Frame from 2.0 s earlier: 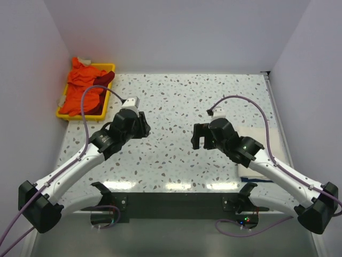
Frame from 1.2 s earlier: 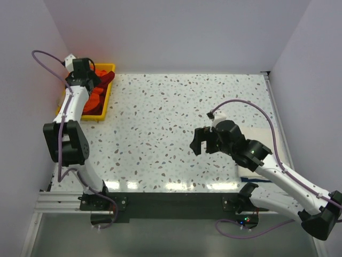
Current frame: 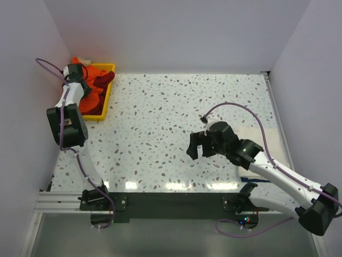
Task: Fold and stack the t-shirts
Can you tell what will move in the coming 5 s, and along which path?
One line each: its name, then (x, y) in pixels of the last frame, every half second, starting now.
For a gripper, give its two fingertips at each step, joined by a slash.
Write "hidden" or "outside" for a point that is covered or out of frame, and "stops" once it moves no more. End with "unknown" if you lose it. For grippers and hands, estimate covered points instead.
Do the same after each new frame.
orange t-shirt: (82, 88) (79, 79) (96, 75) (134, 96) (162, 128) (161, 130) (161, 130) (161, 130) (161, 130) (163, 129) (166, 126)
robot's left gripper: (85, 95)/(85, 95) (74, 64)/(74, 64) (70, 22)/(70, 22) (135, 40)/(135, 40) (176, 83)/(184, 83) (126, 109)/(134, 106) (123, 145)/(132, 141) (126, 152)/(135, 147) (128, 151)/(136, 147) (133, 148)/(134, 148) (125, 116)/(125, 116)
robot's right gripper: (187, 152)/(203, 147) (186, 152)/(202, 147) (184, 149)/(200, 144) (186, 146)/(203, 141) (192, 143)/(209, 141) (184, 148)/(198, 148) (183, 132)/(195, 134) (188, 120)/(198, 122) (187, 117)/(197, 119) (189, 116)/(193, 117) (205, 105)/(205, 105)

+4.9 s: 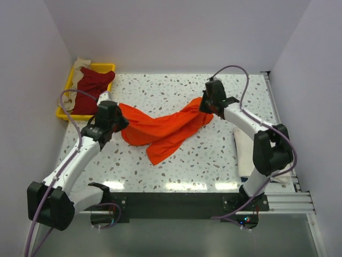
orange t-shirt: (165, 127) (170, 122) (168, 125) (169, 126) stops
robot's left gripper: (127, 121)/(127, 121) (117, 104)/(117, 104) (130, 105)/(130, 105) (140, 104)/(140, 104) (134, 99)/(141, 96) (138, 120)/(144, 117) (141, 121)/(147, 118) (144, 123)/(149, 121) (147, 122)/(149, 121) (147, 117)/(147, 117) (120, 99)/(120, 99)
robot's right gripper: (201, 108)/(201, 108) (219, 91)/(219, 91) (217, 98)/(217, 98) (217, 104)/(217, 104) stops

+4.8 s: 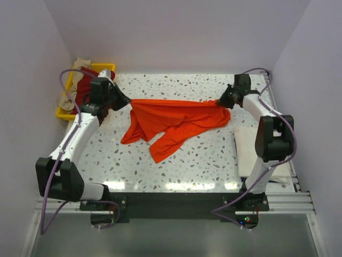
orange t-shirt: (172, 122) (169, 130) (168, 135) (168, 135) (168, 135) (168, 135) (172, 137) (177, 143) stops
robot's left gripper: (130, 100)/(130, 100) (111, 109)/(111, 109) (109, 124)/(109, 124) (111, 125)/(111, 125) (111, 125)/(111, 125) (111, 126)/(111, 126) (109, 125)/(109, 125) stops
robot's right gripper: (217, 103)/(217, 103) (213, 133)/(214, 134) (215, 140)/(220, 144) (195, 128)/(202, 129) (188, 129)/(194, 130) (194, 131)/(194, 131) (211, 150)/(211, 150) (211, 173)/(219, 176) (220, 164)/(227, 168) (222, 153)/(226, 156) (221, 152)/(221, 152)

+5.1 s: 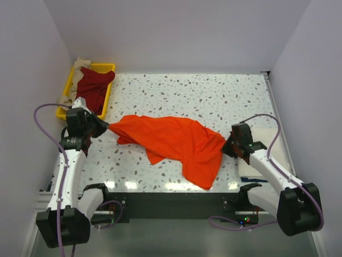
orange t-shirt: (178, 144) (172, 133) (164, 122) (166, 98) (173, 72) (175, 75) (175, 89) (174, 104) stops
robot's left gripper: (108, 124)/(108, 124) (95, 99)/(95, 99) (69, 68)/(69, 68) (96, 50)/(96, 50) (81, 23)/(81, 23) (108, 103)/(108, 103) (112, 124)/(112, 124) (108, 134)/(111, 131) (110, 139)/(114, 134) stops
robot's right gripper: (221, 149)/(221, 149) (233, 101)/(233, 101) (258, 70)/(258, 70) (244, 54)/(244, 54) (252, 24)/(252, 24) (228, 107)/(228, 107) (226, 120)/(231, 125) (209, 144)/(217, 148) (209, 148)/(216, 151) (214, 150)/(214, 150) (219, 154)/(219, 154)

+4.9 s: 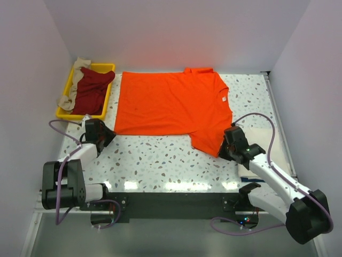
orange t-shirt: (176, 105) (176, 107) (175, 107) (174, 107) (173, 108) (173, 107) (172, 107) (171, 107) (170, 108) (170, 110) (174, 120)
robot's left gripper: (111, 137)/(115, 133) (114, 136)/(116, 133) (114, 134)/(114, 134) (110, 136)/(110, 136) (110, 135)/(110, 135) (109, 133)/(109, 133) (108, 132)/(108, 132) (107, 132)/(107, 132) (108, 137)/(108, 137) (108, 140)/(108, 140) (104, 144)/(104, 144)
robot's right gripper: (218, 154)/(218, 154) (221, 157)/(221, 157) (217, 156)/(222, 158) (209, 155)/(215, 158) (208, 156)/(208, 156) (207, 146)/(209, 147) (222, 144)/(228, 148) (211, 151)/(217, 154) (204, 155)/(210, 158) (212, 150)/(212, 150) (222, 163)/(222, 163)

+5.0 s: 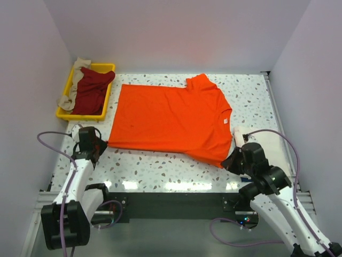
orange t-shirt: (174, 120) (174, 121) (174, 115) (174, 113) stops
robot's left gripper: (104, 144)/(104, 144) (106, 143)/(106, 143) (110, 125)/(110, 125) (111, 118)/(111, 118) (112, 116)/(112, 116) (115, 115)/(115, 115) (116, 114)/(116, 113) (116, 114)/(116, 114) (116, 113)/(116, 112) (115, 113)/(116, 112) (114, 113)/(118, 108)
robot's right gripper: (222, 163)/(222, 163) (217, 151)/(217, 151) (211, 126)/(211, 126) (212, 116)/(212, 116) (214, 112)/(214, 112) (219, 112)/(219, 112) (218, 110)/(218, 110) (217, 109)/(217, 109) (217, 104)/(217, 104) (218, 106)/(218, 106) (216, 108)/(218, 108)

